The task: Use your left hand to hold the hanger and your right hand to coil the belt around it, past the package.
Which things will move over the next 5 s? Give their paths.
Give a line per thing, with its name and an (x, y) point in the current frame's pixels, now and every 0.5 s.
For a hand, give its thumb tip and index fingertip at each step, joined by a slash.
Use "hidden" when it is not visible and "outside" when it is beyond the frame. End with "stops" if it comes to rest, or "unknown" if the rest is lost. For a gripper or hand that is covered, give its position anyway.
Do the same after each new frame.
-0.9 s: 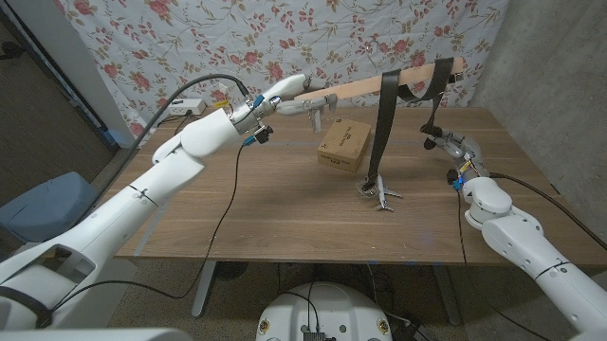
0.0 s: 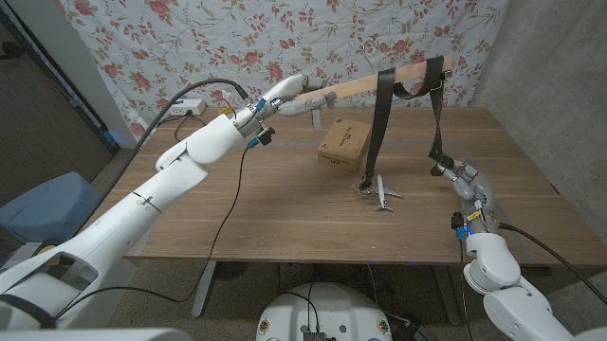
wooden clip hanger: (374, 85) (372, 89) (374, 94) (376, 100) (376, 98) (377, 93) (374, 94) (370, 100) (365, 106) (360, 109) (370, 128)
dark belt with metal buckle: (401, 112) (403, 117) (402, 120) (399, 120) (398, 111) (397, 98) (393, 93) (390, 94) (388, 94) (383, 92) (403, 146)
left robot hand: (334, 97)/(329, 86) (334, 99)/(329, 89) (334, 101)/(329, 92) (334, 107)/(328, 96) (334, 110)/(328, 99) (336, 113)/(329, 102) (340, 118)/(337, 106) (344, 123)/(343, 110) (349, 128)/(350, 114) stops
right robot hand: (438, 167)/(442, 160) (450, 175)/(456, 168) (456, 160)/(463, 153) (460, 131)/(466, 121) (464, 90)/(467, 75) (459, 51)/(459, 34) (443, 33)/(440, 18) (423, 34)/(419, 23) (402, 36)/(399, 27) (380, 36)/(374, 27) (396, 24)/(373, 14)

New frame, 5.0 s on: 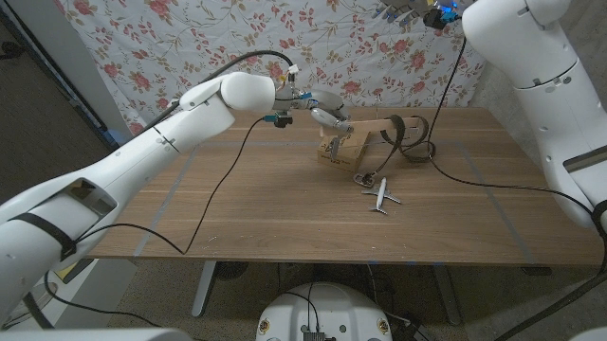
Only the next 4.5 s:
wooden clip hanger: (370, 128) (365, 123) (354, 109) (334, 108) (314, 106) (311, 118) (311, 124) (313, 128) (323, 134) (309, 137)
dark belt with metal buckle: (402, 145) (408, 153) (407, 144) (392, 141) (377, 137) (377, 143) stops
left robot hand: (352, 129)/(349, 117) (345, 125)/(343, 114) (331, 116)/(325, 109) (313, 113)/(309, 114) (296, 110)/(292, 119) (294, 120)/(293, 130) (296, 128)/(295, 137) (300, 134)/(299, 144) (303, 133)/(300, 143) (304, 122)/(300, 130)
right robot hand: (396, 25)/(374, 14) (394, 20)/(370, 12) (407, 0)/(394, 2) outside outside outside outside outside outside outside

